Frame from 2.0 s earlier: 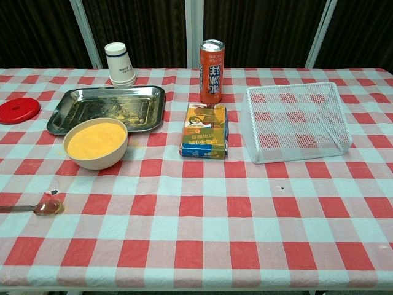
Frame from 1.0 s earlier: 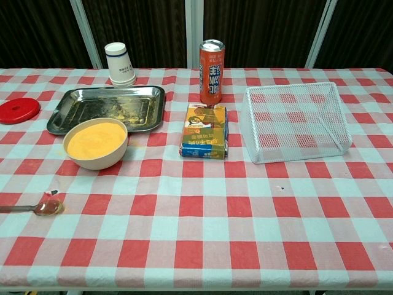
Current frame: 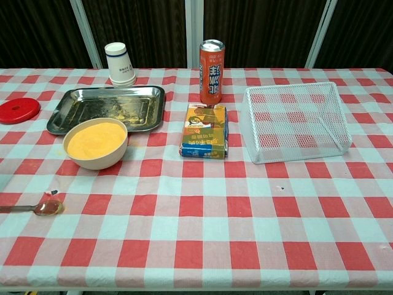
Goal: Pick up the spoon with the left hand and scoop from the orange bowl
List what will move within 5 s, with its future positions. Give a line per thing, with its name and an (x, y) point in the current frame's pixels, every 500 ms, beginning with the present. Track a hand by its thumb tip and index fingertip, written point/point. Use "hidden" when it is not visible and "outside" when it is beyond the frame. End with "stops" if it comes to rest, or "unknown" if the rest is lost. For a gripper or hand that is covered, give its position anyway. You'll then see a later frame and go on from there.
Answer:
metal spoon: (29, 208) (29, 208) (28, 209) (22, 201) (23, 152) (59, 127) (77, 130) stops
five-fingered robot hand: outside (6, 217)/(15, 196) (8, 214)/(13, 202) (4, 201)/(8, 193) (7, 150)/(7, 141) (39, 124)/(45, 117) (58, 123)/(65, 117) (59, 121)/(68, 115) (63, 128)/(70, 121) (63, 130)/(69, 122) (61, 126)/(66, 119)

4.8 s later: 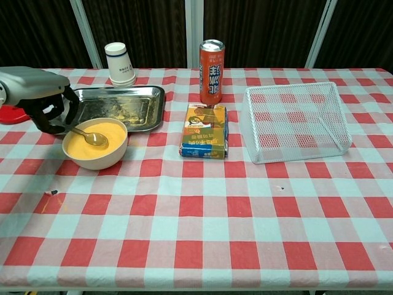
metal spoon: (82, 133) (77, 126) (76, 118) (80, 120) (87, 132) (85, 130) (69, 111) (79, 124) (85, 133) (75, 122) (71, 112)
five-fingered robot hand: (63, 130)/(68, 122) (58, 122)/(64, 114) (55, 106)/(63, 99) (61, 108)/(70, 101) (71, 123)/(79, 116) (69, 124)/(76, 117) (48, 98)/(54, 91) (61, 116)/(70, 110) (69, 126)/(78, 119) (55, 115)/(62, 107) (49, 101)/(56, 94)

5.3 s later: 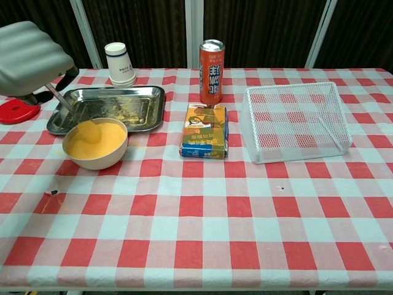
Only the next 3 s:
metal spoon: (72, 111) (76, 108) (76, 109) (78, 103) (84, 88) (94, 87) (102, 96)
five-fingered robot hand: (51, 96)/(59, 88) (60, 95)/(69, 89) (59, 97)/(69, 90) (60, 94)/(67, 86) (65, 85)/(69, 77) (76, 89)/(79, 82) (56, 84)/(62, 80)

